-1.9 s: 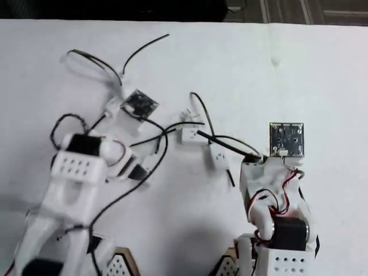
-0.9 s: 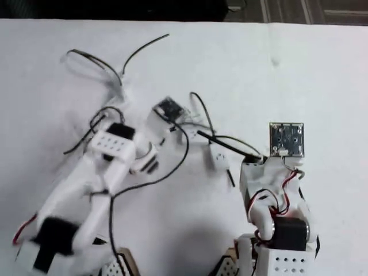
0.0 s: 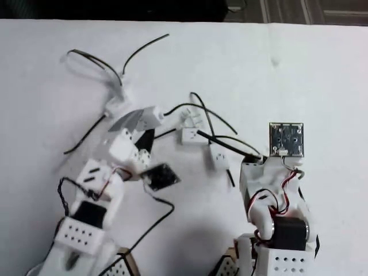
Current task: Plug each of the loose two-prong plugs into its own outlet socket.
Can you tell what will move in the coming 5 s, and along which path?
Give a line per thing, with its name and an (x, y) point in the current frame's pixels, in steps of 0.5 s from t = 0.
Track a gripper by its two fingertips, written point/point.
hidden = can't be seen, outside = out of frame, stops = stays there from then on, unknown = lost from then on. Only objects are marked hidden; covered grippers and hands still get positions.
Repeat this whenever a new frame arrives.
white outlet socket with two black leads: (149, 118) (133, 113) (131, 122) (136, 139) (136, 139) (136, 139) (136, 139) (136, 139) (137, 137) (140, 132) (146, 124)
left gripper: (143, 110)/(155, 129) (125, 104)/(147, 119) (113, 102)/(145, 112) (93, 103)/(129, 106) (91, 115)/(121, 120) (92, 120)/(118, 133) (96, 121)/(111, 141) (111, 119)/(118, 144) (125, 120)/(130, 145) (132, 120)/(137, 144) (137, 115)/(141, 137)

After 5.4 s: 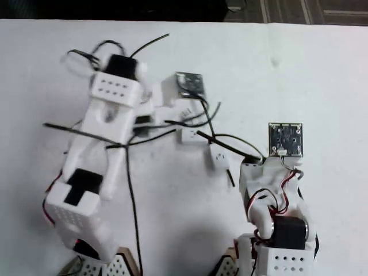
white outlet socket with two black leads: (151, 117) hidden (180, 167) (178, 171) (178, 172) (178, 172) (178, 172) hidden hidden hidden hidden
left gripper: (141, 110)/(145, 132) (173, 137)/(184, 155) (173, 156)/(184, 173) (169, 156)/(184, 177) (146, 132)/(164, 150) (79, 126)/(98, 142) (50, 163)/(71, 168) (53, 173)/(74, 177) stops
right gripper: (251, 155)/(266, 158) (251, 155)/(266, 158) (251, 155)/(266, 158) (251, 155)/(266, 158) (245, 156)/(260, 157) (212, 161)/(227, 158) (175, 177)/(188, 169) (169, 180)/(181, 170) (167, 174)/(179, 165) (170, 171)/(182, 162) (171, 171)/(183, 163)

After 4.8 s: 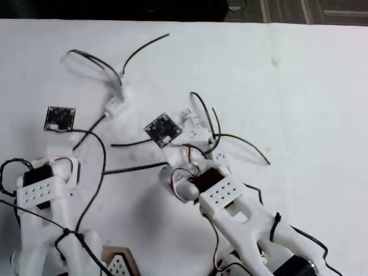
left gripper: (54, 174)/(75, 178) (54, 174)/(75, 178) (54, 174)/(75, 178) (54, 174)/(75, 178) (55, 175)/(75, 179) (55, 175)/(76, 179) (55, 175)/(76, 179) (56, 175)/(77, 179) (70, 173)/(90, 180) (101, 170)/(121, 182) (130, 170)/(148, 187)
right gripper: (171, 170)/(183, 162) (171, 172)/(183, 164) (166, 169)/(179, 161) (168, 170)/(181, 162) (175, 177)/(188, 168) (181, 184)/(194, 175) (185, 179)/(198, 171) (189, 171)/(203, 165) (190, 169)/(204, 164) (181, 169)/(194, 164) (173, 171)/(187, 165)

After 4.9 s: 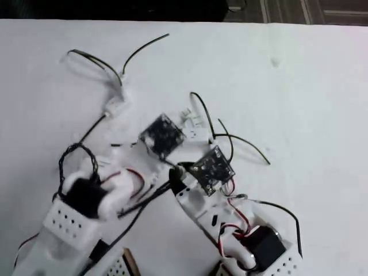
left gripper: (127, 167)/(145, 184) (134, 175)/(151, 193) (105, 170)/(125, 184) (71, 167)/(93, 177) (75, 173)/(96, 182) (75, 174)/(97, 183) (75, 174)/(97, 183) (76, 174)/(98, 184) (77, 174)/(102, 183) (76, 165)/(108, 173) (76, 152)/(109, 160)
right gripper: (173, 168)/(187, 163) (174, 175)/(187, 169) (180, 178)/(194, 172) (191, 186)/(204, 179) (187, 189)/(200, 181) (184, 190)/(197, 182) (184, 192)/(198, 185) (185, 195)/(200, 186) (184, 185)/(214, 167) (186, 169)/(241, 141) (200, 168)/(267, 139)

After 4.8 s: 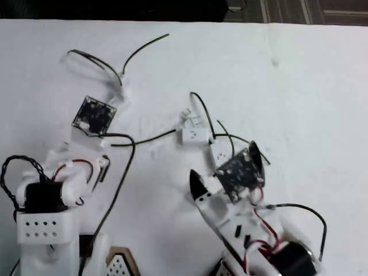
white outlet socket with two black leads: (204, 188) (204, 188) (204, 188) (204, 188) (204, 188) hidden hidden hidden (123, 112) (127, 121) (127, 121)
left gripper: (75, 152)/(108, 160) (78, 151)/(111, 159) (124, 145)/(160, 158) (174, 144)/(197, 161) (206, 166)/(227, 183) (199, 177)/(214, 193) (189, 169)/(202, 185) (151, 131)/(165, 146) (113, 94)/(132, 110) (89, 82)/(112, 99) (56, 89)/(80, 102)
right gripper: (192, 169)/(253, 141) (211, 167)/(287, 137) (240, 178)/(307, 164) (263, 186)/(287, 176) (277, 205)/(301, 194) (282, 219)/(307, 206) (282, 219)/(307, 206) (275, 208)/(298, 197) (263, 193)/(285, 184) (246, 173)/(267, 167) (224, 150)/(244, 147)

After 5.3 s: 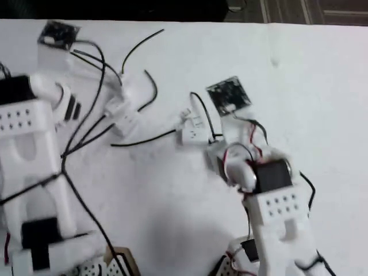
white outlet socket block: (195, 136) (195, 136) (195, 136) (195, 136) (195, 138) (193, 145) (192, 153) (190, 161) (192, 168) (192, 171) (193, 171)
white two-prong plug with black lead: (184, 118) hidden hidden hidden hidden (180, 133) hidden hidden hidden hidden hidden
left gripper: (53, 108)/(77, 118) (60, 134)/(85, 145) (68, 161)/(93, 171) (74, 183)/(99, 193) stops
right gripper: (213, 141)/(231, 137) (201, 134)/(219, 129) (190, 127)/(207, 122) (179, 123)/(195, 116) (171, 127)/(186, 120) (171, 131)/(184, 124) (169, 137)/(182, 131) (168, 144)/(180, 138) (164, 133)/(177, 128) (176, 142)/(189, 137) (198, 163)/(211, 159)

